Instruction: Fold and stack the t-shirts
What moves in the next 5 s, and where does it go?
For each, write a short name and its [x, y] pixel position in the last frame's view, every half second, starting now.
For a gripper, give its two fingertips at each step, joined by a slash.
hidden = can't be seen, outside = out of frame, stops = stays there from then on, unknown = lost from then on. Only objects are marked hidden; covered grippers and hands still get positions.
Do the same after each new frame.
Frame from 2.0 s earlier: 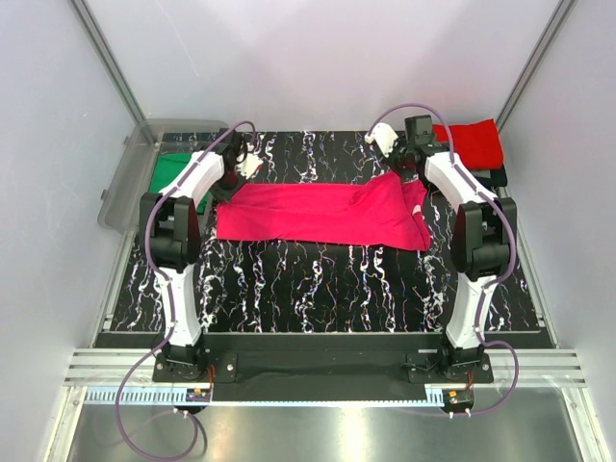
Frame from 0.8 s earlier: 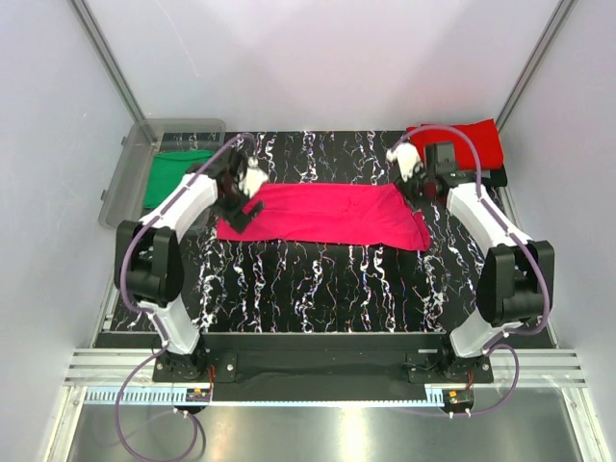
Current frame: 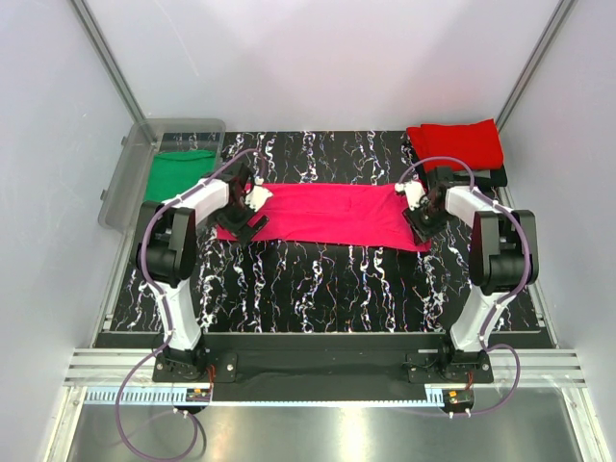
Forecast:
pink t-shirt: [326, 215] [335, 217] [335, 217] [335, 217] [335, 217] [335, 219] [332, 230] [329, 238] [326, 236] [318, 230] [318, 231]
robot's left gripper: [225, 229]/[245, 247] [222, 233]/[243, 252] [245, 209]/[267, 224] [234, 224]/[245, 238] [229, 233]/[236, 246] [230, 242]/[230, 242] [223, 283]/[223, 283] [234, 298]/[234, 298] [254, 301]/[254, 301] [301, 306]/[301, 306] [304, 308]/[304, 308]
robot's right gripper: [417, 243]/[423, 239] [429, 239]/[434, 236] [430, 238]/[436, 235] [434, 235]/[440, 231] [435, 234]/[440, 230] [434, 234]/[440, 231] [418, 219]/[424, 216] [388, 221]/[393, 218] [373, 195]/[377, 192] [348, 179]/[352, 175] [372, 165]/[377, 161]

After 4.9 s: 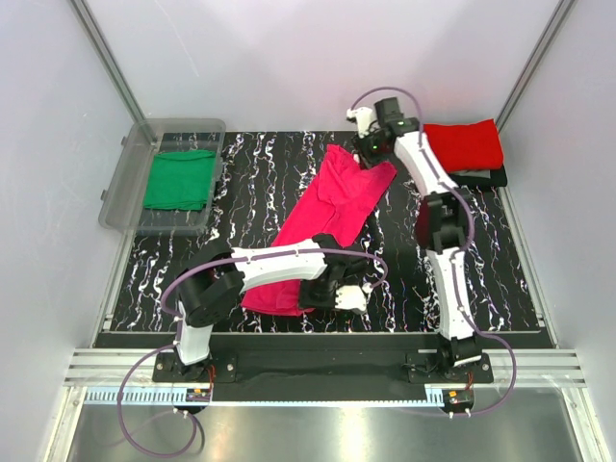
pink t-shirt: [319, 231] [317, 233] [319, 232] [324, 231] [329, 231] [329, 231] stops
robot's left gripper: [302, 309]/[302, 309] [307, 311]/[307, 311] [321, 314]/[321, 314] [344, 312]/[344, 313] [360, 295]/[359, 327] [288, 251]/[307, 262] [267, 304]/[288, 298] [274, 306]/[292, 299] [283, 308]/[296, 302] [290, 308]/[290, 308] [294, 283]/[294, 283]
robot's right gripper: [361, 168]/[366, 164] [367, 201]/[371, 198] [354, 186]/[360, 183] [353, 179]/[360, 176] [362, 173]/[370, 170] [372, 233]/[379, 236] [365, 313]/[375, 320] [356, 302]/[366, 308] [355, 310]/[361, 313] [357, 312]/[357, 312] [363, 312]/[363, 312]

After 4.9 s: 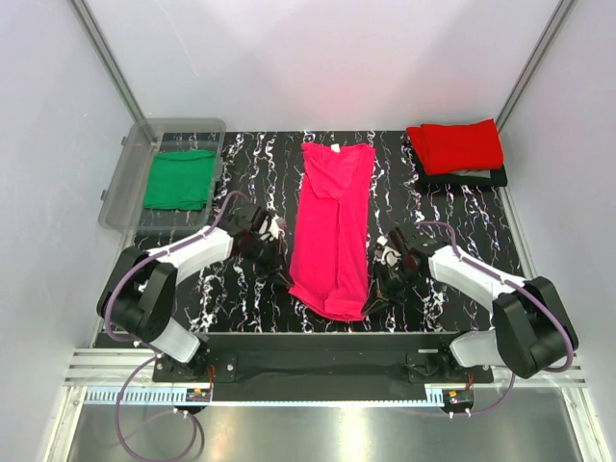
pink t-shirt: [333, 230] [333, 215] [334, 203] [333, 200] [333, 197] [333, 197] [333, 197] [333, 197] [334, 198] [338, 203] [340, 207]
robot's left gripper: [294, 285]/[294, 285] [294, 263]/[294, 263] [297, 216]/[297, 216] [300, 198]/[300, 198] [288, 185]/[305, 181] [282, 231]/[293, 225] [292, 245]/[303, 238] [297, 244]/[303, 240] [302, 240]/[302, 240] [304, 217]/[304, 217] [303, 231]/[303, 231]
robot's right gripper: [363, 313]/[363, 313] [368, 279]/[368, 279] [366, 230]/[366, 230] [363, 208]/[363, 208] [361, 198]/[367, 199] [365, 248]/[374, 252] [361, 251]/[369, 256] [360, 248]/[367, 252] [364, 248]/[364, 248] [375, 243]/[375, 243] [381, 240]/[381, 240]

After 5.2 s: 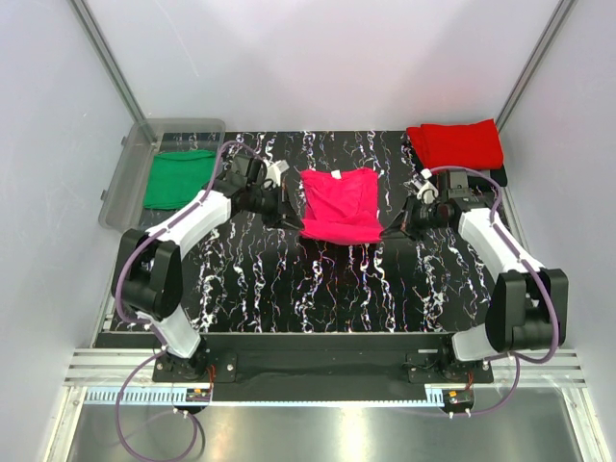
pink t-shirt: [340, 207] [342, 202] [341, 195] [340, 189] [340, 189] [340, 189] [340, 189] [346, 190] [370, 174] [408, 151] [442, 133]
robot's left gripper: [304, 227]/[304, 227] [310, 193]/[310, 193] [309, 173]/[309, 173] [289, 162]/[307, 163] [312, 200]/[323, 200] [315, 216]/[326, 215] [317, 215]/[328, 213] [305, 214]/[317, 213] [281, 200]/[293, 201] [290, 203]/[302, 205] [298, 207]/[310, 211]
robot's right gripper: [381, 235]/[381, 235] [381, 190]/[381, 190] [376, 166]/[376, 166] [379, 164]/[390, 170] [377, 187]/[386, 196] [366, 180]/[375, 188] [358, 185]/[364, 190] [362, 191]/[362, 191] [390, 156]/[390, 156] [416, 132]/[416, 132] [456, 116]/[456, 116]

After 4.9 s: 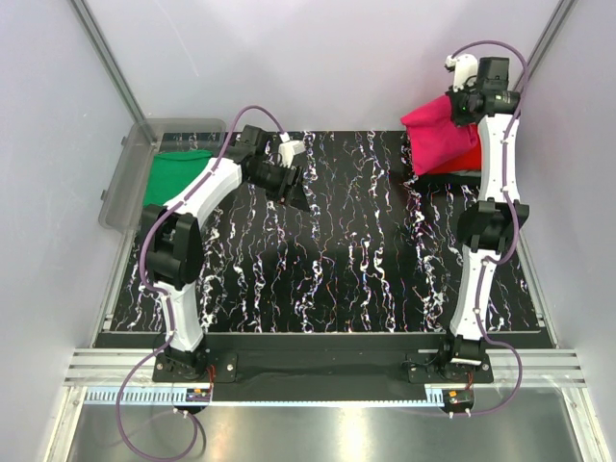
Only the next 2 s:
pink t-shirt: [441, 134] [452, 130] [455, 134] stops
robot's left gripper: [298, 207]/[310, 210] [306, 206]/[318, 212] [307, 211]/[320, 218] [311, 215]/[324, 224] [295, 202]/[317, 216]
robot's right gripper: [453, 118]/[453, 118] [476, 110]/[476, 110] [475, 127]/[475, 127] [479, 122]/[479, 122] [470, 99]/[502, 96]

